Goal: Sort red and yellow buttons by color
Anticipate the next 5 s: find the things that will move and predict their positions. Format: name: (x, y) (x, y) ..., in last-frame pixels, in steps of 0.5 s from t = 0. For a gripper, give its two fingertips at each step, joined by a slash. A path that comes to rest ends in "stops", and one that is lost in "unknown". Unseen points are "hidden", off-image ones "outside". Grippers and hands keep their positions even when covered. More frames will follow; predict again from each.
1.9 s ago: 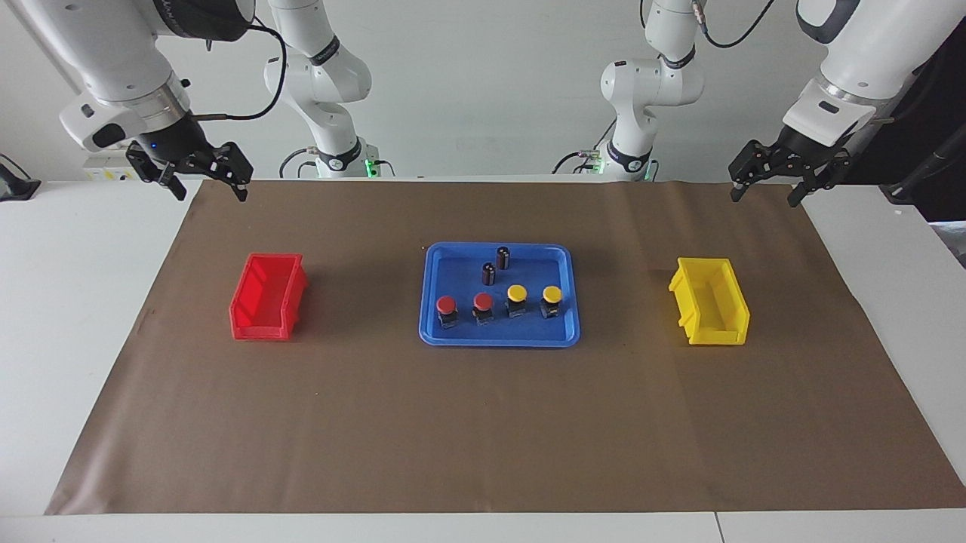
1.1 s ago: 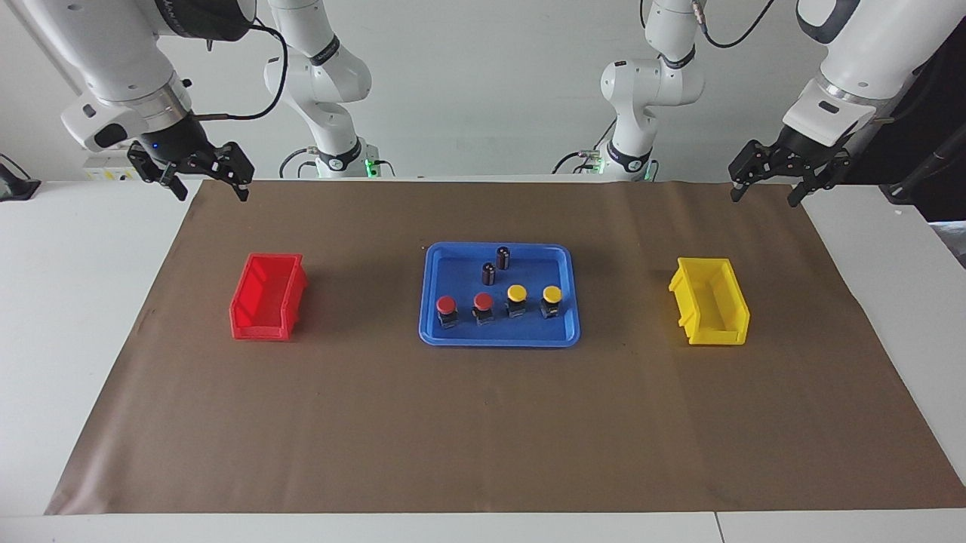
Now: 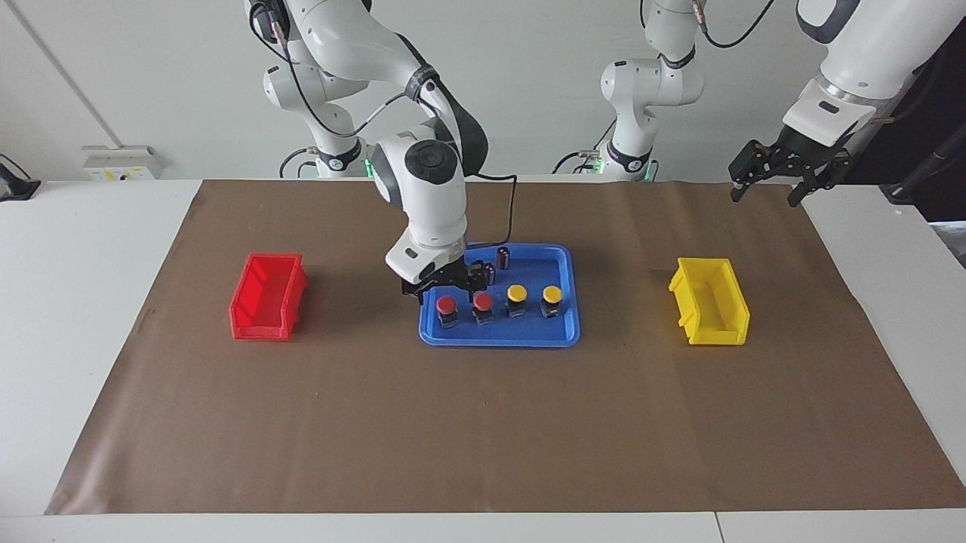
red button: (447, 311) (447, 311) (447, 311) (399, 288) (266, 272) (263, 276) stops
yellow button: (551, 300) (551, 300) (551, 300) (551, 300) (551, 300) (551, 300) (551, 300) (554, 297) (560, 290) (625, 275) (723, 268)
robot's left gripper: (738, 198)/(791, 202) (738, 198)/(791, 202) (738, 198)/(791, 202) (737, 197)/(790, 201) (639, 229)/(688, 230) (549, 273)/(587, 269) (547, 291)/(578, 288) (541, 296)/(570, 292) (544, 299)/(561, 297) (628, 272)/(647, 271) (723, 265)/(743, 266)
robot's right gripper: (423, 302)/(469, 300) (424, 310)/(462, 309) (431, 311)/(458, 309) (393, 291)/(414, 289) (238, 266)/(260, 262) (251, 275)/(271, 271) (259, 281)/(278, 278) (247, 280)/(281, 274) (249, 271)/(298, 262) (402, 271)/(450, 269) (462, 301)/(505, 300)

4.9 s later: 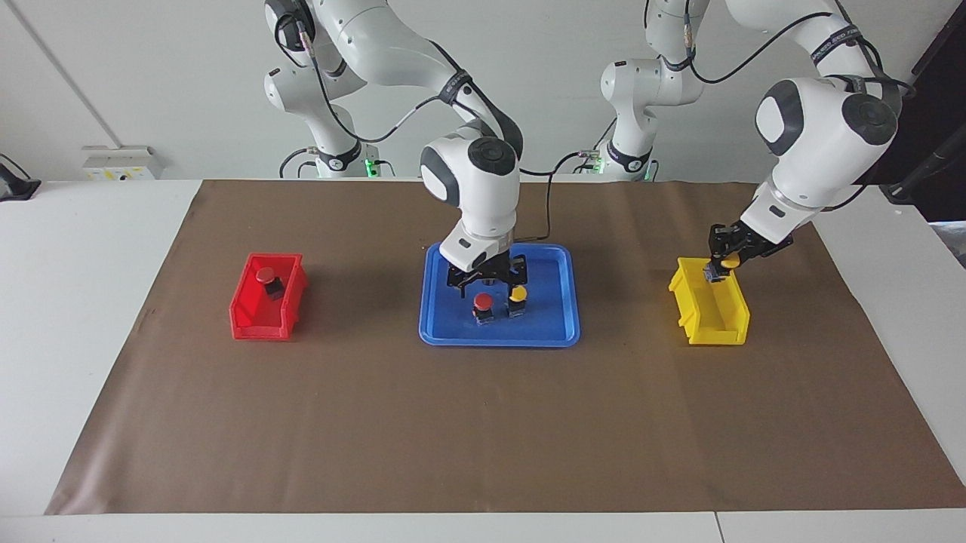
red button: (483, 308) (483, 308) (483, 308) (419, 287) (268, 288) (258, 292) (265, 299) stops
yellow button: (723, 267) (722, 275) (709, 280) stops
yellow button: (516, 300) (516, 300) (516, 300) (516, 300) (516, 300) (516, 300) (516, 300) (516, 300) (550, 296) (669, 297) (722, 302)
robot's left gripper: (717, 263)/(737, 263) (717, 270)/(735, 271) (703, 277)/(720, 278) (698, 277)/(729, 279) (735, 235)/(783, 236) (572, 263)/(617, 261) (503, 296)/(543, 291) (504, 299)/(531, 295) (523, 295)/(542, 291) (680, 292)/(701, 290) (731, 299)/(751, 300)
robot's right gripper: (464, 296)/(507, 295) (464, 304)/(499, 303) (472, 306)/(491, 305) (405, 284)/(426, 283) (240, 283)/(262, 279) (241, 291)/(262, 287) (254, 299)/(274, 295) (254, 300)/(277, 295) (216, 271)/(268, 259) (185, 200)/(244, 199) (181, 196)/(240, 195)

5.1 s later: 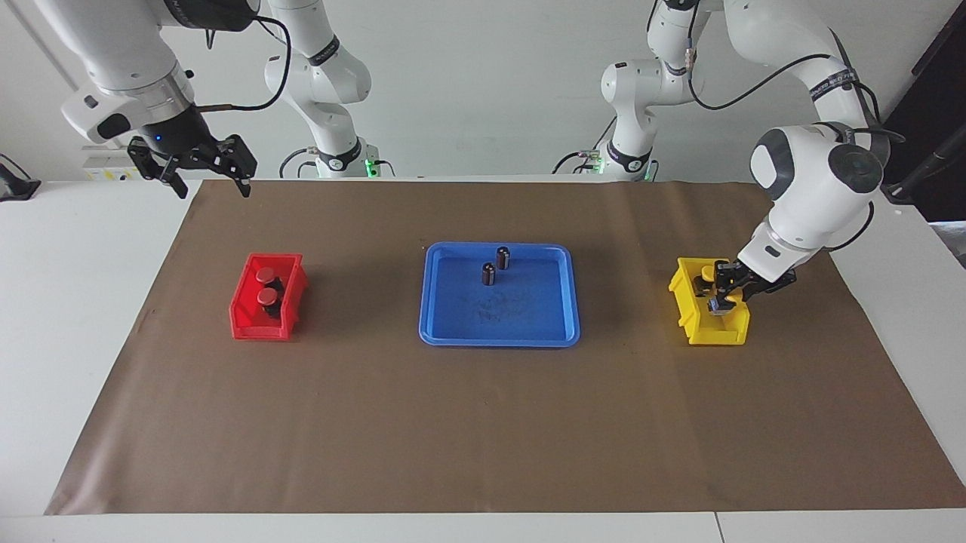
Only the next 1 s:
robot's left gripper: (724, 297)/(744, 298) (709, 303)/(728, 304) (707, 309)/(737, 311)

